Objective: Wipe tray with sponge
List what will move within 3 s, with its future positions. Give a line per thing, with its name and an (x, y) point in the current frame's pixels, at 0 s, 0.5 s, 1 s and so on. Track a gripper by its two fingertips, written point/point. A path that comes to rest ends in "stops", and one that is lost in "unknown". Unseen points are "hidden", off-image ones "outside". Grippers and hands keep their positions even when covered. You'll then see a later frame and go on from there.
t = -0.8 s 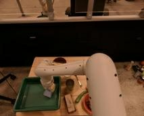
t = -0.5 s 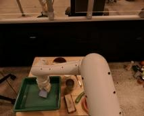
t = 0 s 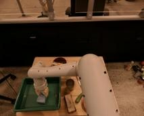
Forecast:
blue sponge: (41, 99) (47, 99) (50, 95) (45, 93) (41, 97) (44, 98) (47, 100)
robot's right gripper: (42, 97)/(41, 97) (47, 98)/(46, 97) (50, 93)/(49, 93) (46, 91)/(45, 91) (41, 95)/(40, 95) (42, 99)/(41, 99) (49, 98)/(47, 98)

